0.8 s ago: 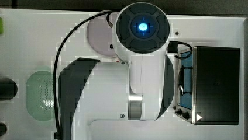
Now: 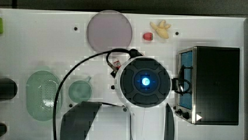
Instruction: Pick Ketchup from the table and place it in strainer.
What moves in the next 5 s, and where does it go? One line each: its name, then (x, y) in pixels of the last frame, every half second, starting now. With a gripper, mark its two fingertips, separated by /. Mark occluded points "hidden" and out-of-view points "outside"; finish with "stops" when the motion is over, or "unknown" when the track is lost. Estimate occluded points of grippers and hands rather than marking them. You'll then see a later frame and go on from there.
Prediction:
red ketchup bottle: (120, 76) (120, 76) (120, 76) (120, 76) (121, 76) (121, 74) (116, 69) (108, 62) (88, 67) (56, 83) (27, 97)
gripper: (141, 97)/(121, 79) (139, 97)/(118, 90) (136, 86)/(116, 88) (133, 85)/(117, 87) (132, 83)/(116, 86) (129, 82)/(118, 84) (129, 82)/(117, 84) (129, 72)/(114, 75) (99, 75)/(83, 78) (50, 93)/(34, 95) (30, 105)/(15, 107)

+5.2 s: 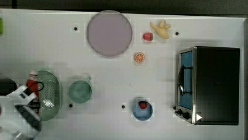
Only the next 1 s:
red ketchup bottle: (33, 96) (39, 92) (46, 88)
gripper: (37, 105)/(21, 106) (53, 99)/(34, 98) (57, 71)/(33, 66)

